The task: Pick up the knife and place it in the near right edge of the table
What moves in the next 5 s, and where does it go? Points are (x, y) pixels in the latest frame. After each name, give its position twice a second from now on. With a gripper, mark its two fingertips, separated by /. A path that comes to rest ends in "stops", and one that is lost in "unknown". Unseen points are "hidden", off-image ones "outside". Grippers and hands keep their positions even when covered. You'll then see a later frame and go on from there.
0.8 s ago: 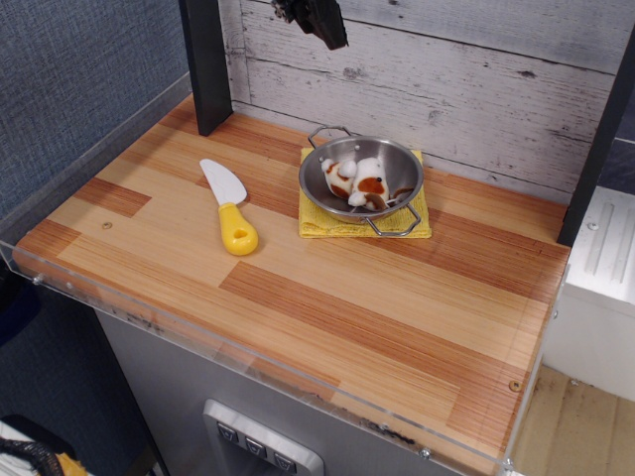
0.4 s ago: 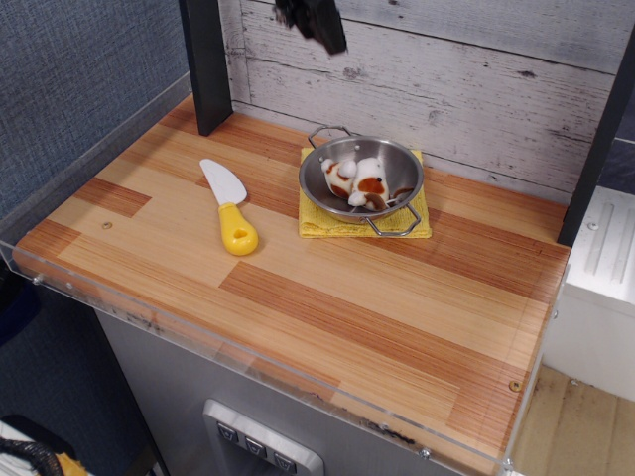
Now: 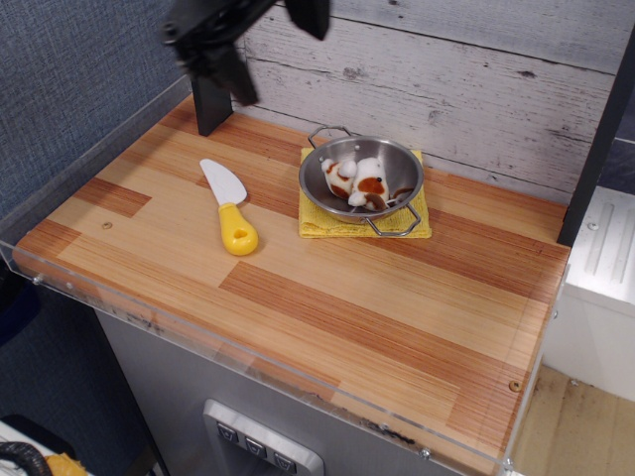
toy knife with yellow handle: (229, 207) (229, 207) (229, 207) (229, 207) (229, 207) (229, 207) (227, 208) (220, 209) (212, 183) (236, 142) (348, 151)
black robot gripper: (249, 103)/(320, 39) (175, 158)/(246, 100) (131, 212)/(199, 164) (152, 244)/(215, 204) (179, 253)/(238, 217) (194, 250)/(251, 217) (206, 251)/(256, 223) (217, 246)/(251, 224) (214, 220)/(245, 198) (241, 184)/(272, 159) (346, 199)/(387, 173)

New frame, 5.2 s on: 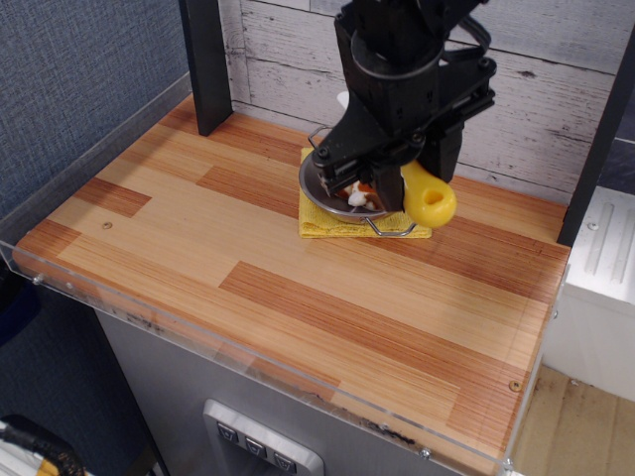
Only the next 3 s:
toy knife with yellow handle: (400, 160) (448, 231) (468, 262) (487, 293) (495, 310) stops
black robot gripper: (394, 210)/(440, 184) (432, 278)/(481, 264) (449, 307)/(498, 297) (465, 336)/(515, 330) (463, 353)/(524, 348) (447, 354)/(525, 343) (446, 289)/(534, 265)

